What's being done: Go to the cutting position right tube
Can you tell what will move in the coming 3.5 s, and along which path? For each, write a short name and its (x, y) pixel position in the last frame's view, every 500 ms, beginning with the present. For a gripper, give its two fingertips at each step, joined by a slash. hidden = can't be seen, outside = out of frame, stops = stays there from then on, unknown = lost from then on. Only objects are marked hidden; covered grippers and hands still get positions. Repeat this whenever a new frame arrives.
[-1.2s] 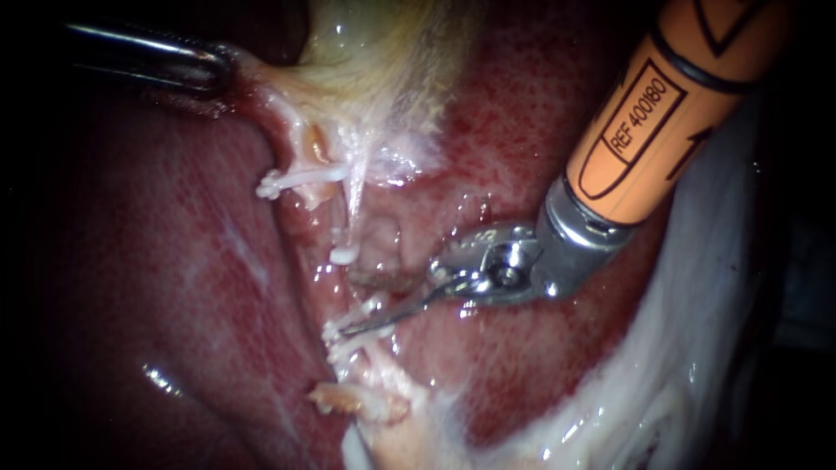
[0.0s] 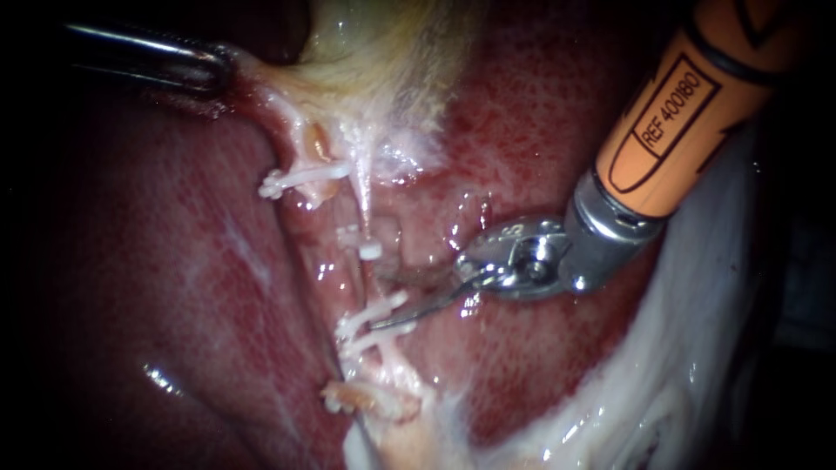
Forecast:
right gripper: (370, 328)/(376, 273) (377, 318)/(384, 271) (381, 311)/(387, 269) (372, 313)/(372, 272) (364, 316)/(356, 275) (346, 316)/(332, 276) (326, 316)/(306, 277) (306, 316)/(281, 278)

